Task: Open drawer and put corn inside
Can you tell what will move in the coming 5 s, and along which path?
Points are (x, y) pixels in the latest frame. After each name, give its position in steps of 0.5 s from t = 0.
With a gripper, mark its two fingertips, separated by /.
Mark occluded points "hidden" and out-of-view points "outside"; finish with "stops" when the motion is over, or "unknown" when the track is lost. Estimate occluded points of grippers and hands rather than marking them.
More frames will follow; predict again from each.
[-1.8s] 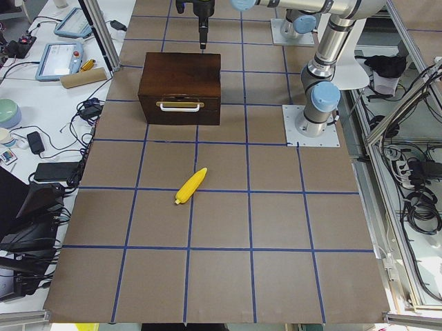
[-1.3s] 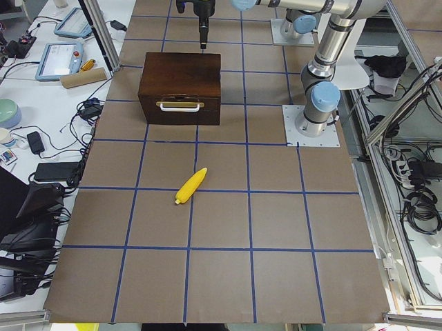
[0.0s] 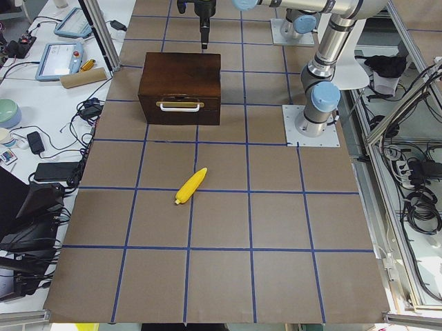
robot's left gripper: (204, 49)/(204, 34) (201, 57)/(201, 42) (197, 88)/(197, 71) (193, 112)/(193, 95) (186, 130)/(187, 112) (181, 146)/(181, 128) (178, 140)/(178, 121) (175, 130)/(176, 111) (174, 124)/(176, 104) stops

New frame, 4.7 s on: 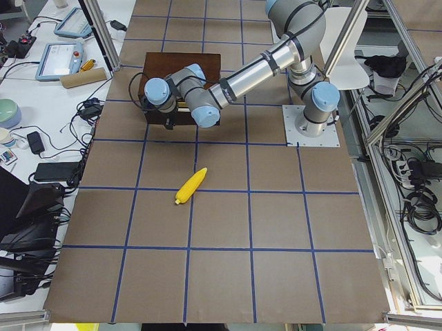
wooden drawer with white handle: (180, 92) (180, 92) (180, 92) (180, 95) (180, 98) (180, 102) (180, 106) (180, 110) (180, 113) stops
robot's left gripper: (173, 124)/(176, 106) (174, 127)/(177, 108) (175, 128)/(177, 109) (175, 131)/(177, 112) (176, 136)/(178, 117) (177, 142)/(178, 123) (178, 147)/(179, 127) (179, 151)/(179, 131) (179, 152)/(180, 133) stops

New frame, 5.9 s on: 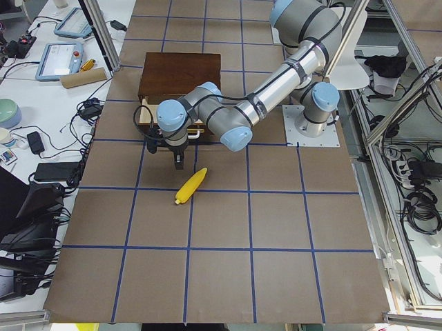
robot's left gripper: (181, 165)/(180, 144) (184, 186)/(184, 166) (185, 190)/(185, 171) (187, 193)/(187, 174) (189, 195)/(188, 176) (189, 197)/(188, 178) (190, 197)/(190, 179) (189, 197)/(189, 181) (189, 191)/(189, 188) stops

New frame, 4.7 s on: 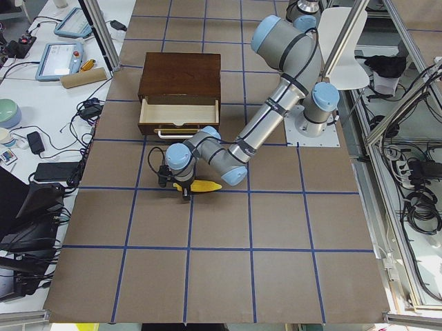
yellow corn cob: (197, 186) (197, 178) (195, 163) (188, 137) (181, 110) (178, 110) (176, 115) stops
robot's left gripper: (188, 190)/(188, 189) (187, 186)/(187, 185) (187, 171)/(187, 170) (174, 134)/(174, 133) (171, 111)/(171, 111) (173, 110)/(173, 109) (172, 114)/(174, 102) (174, 107)/(177, 90) (187, 82)/(189, 64) (202, 65)/(204, 48) (207, 49)/(209, 34)

